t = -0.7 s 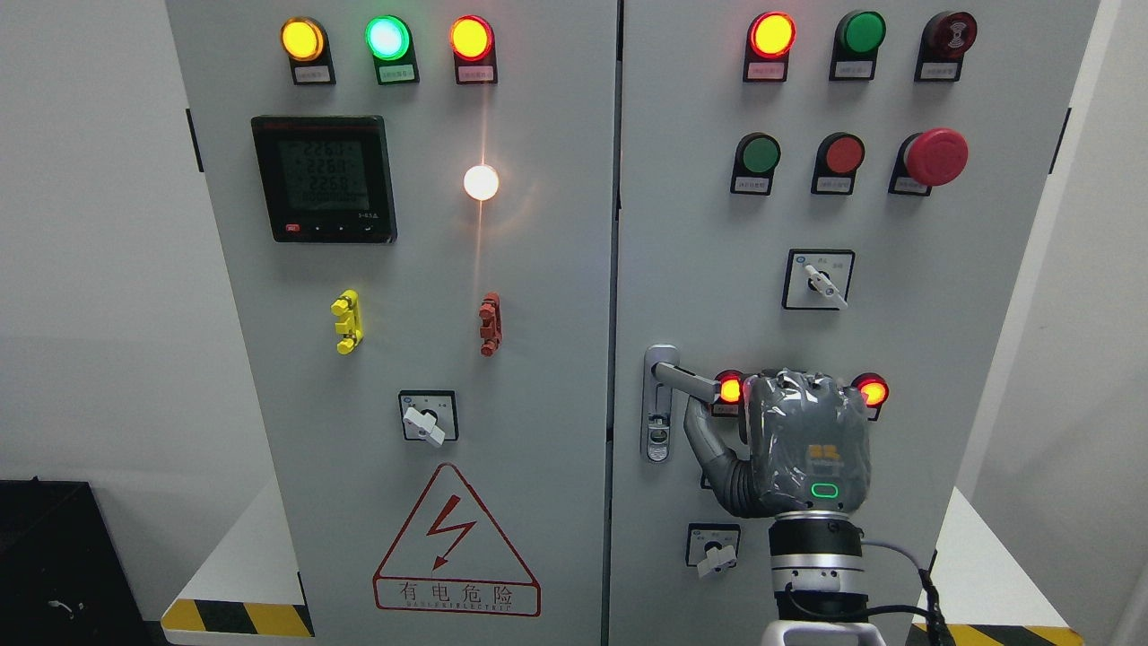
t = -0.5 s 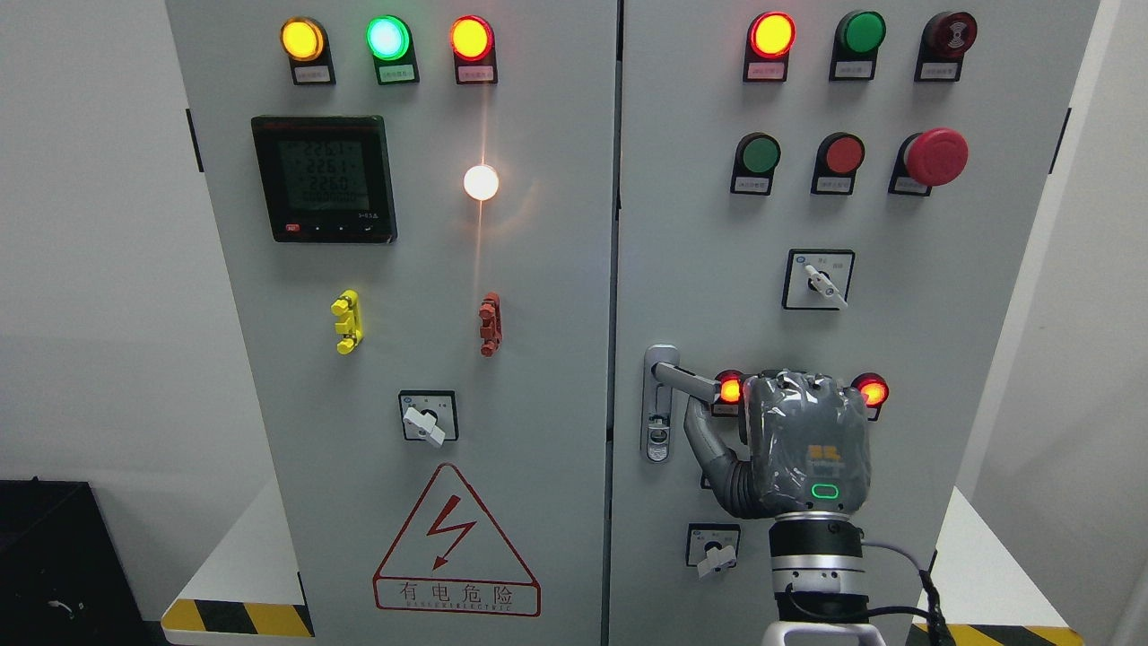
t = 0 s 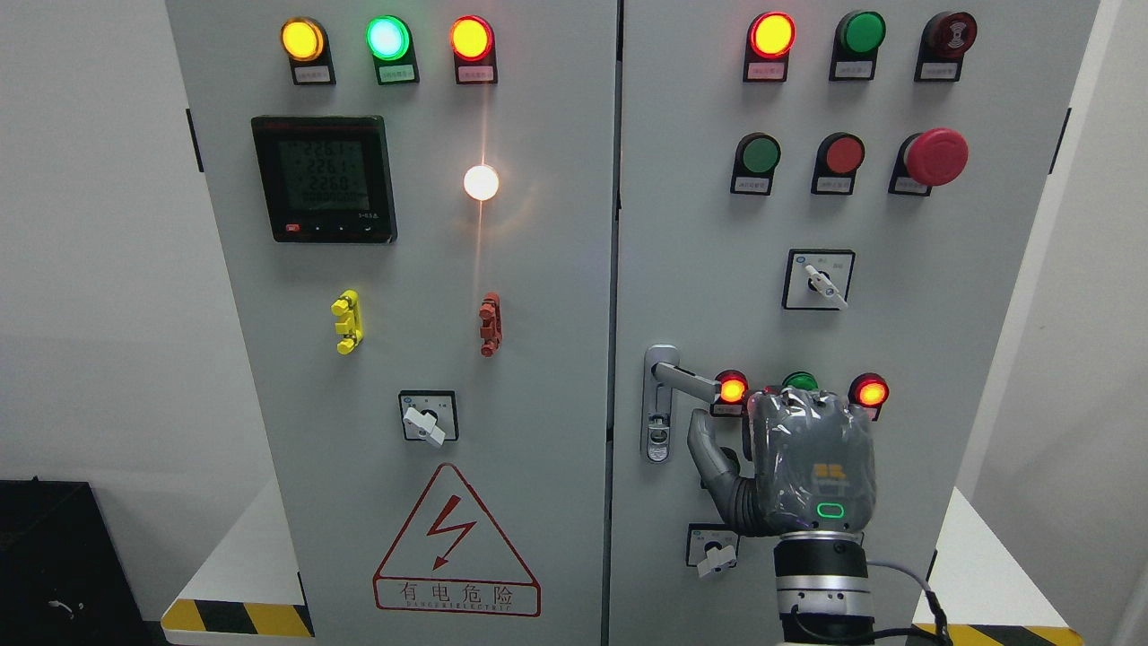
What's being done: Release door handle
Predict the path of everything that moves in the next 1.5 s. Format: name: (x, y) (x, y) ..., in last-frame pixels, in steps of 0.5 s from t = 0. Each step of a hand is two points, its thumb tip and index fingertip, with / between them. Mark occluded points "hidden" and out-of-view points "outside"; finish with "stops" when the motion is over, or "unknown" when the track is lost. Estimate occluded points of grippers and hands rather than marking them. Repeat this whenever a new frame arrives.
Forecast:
five-fingered robot hand: (698, 413)/(750, 400) (705, 486)/(750, 476) (745, 511)/(784, 463) (785, 496)/(838, 404)

